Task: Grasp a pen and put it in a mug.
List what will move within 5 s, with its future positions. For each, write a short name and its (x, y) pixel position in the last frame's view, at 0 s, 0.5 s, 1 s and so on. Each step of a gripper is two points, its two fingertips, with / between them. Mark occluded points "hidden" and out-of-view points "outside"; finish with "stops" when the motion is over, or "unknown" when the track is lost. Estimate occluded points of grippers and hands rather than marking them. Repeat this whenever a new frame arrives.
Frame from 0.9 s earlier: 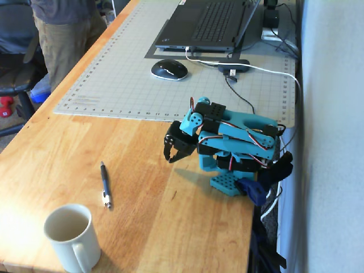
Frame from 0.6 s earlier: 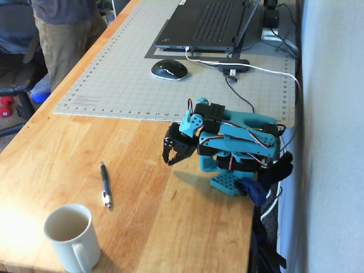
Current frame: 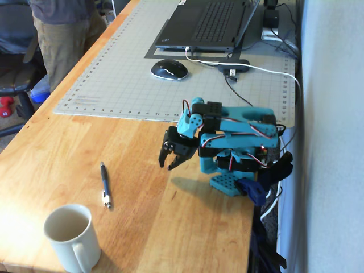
blue and silver pen: (106, 185) (106, 185) (106, 185) (106, 185) (109, 185) (112, 184) (114, 183) (101, 175) (64, 155) (44, 155) (38, 165)
gripper: (167, 170)/(162, 169) (150, 164)/(124, 163) (120, 172)/(94, 174) (120, 178)/(96, 184) (120, 182)/(96, 188) (119, 182)/(103, 186) (119, 182)/(115, 183) (104, 176)/(100, 176) (64, 155)/(60, 155) (46, 153)/(45, 154) (36, 172)/(36, 173)

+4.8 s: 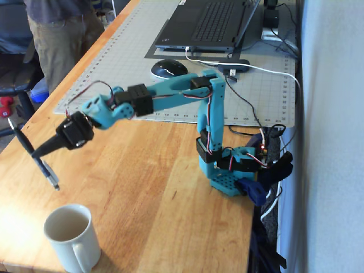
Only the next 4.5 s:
blue and silver pen: (34, 154) (42, 177) (55, 200) (66, 227) (67, 239) stops
gripper: (32, 154)/(31, 155) (44, 188)/(44, 189) (46, 196)/(47, 199) (67, 213)/(71, 221) (67, 185)/(62, 193) (89, 137)/(73, 122) (114, 137)/(111, 132) (155, 152)/(151, 149) (166, 164)/(162, 161) (166, 165)/(162, 163)

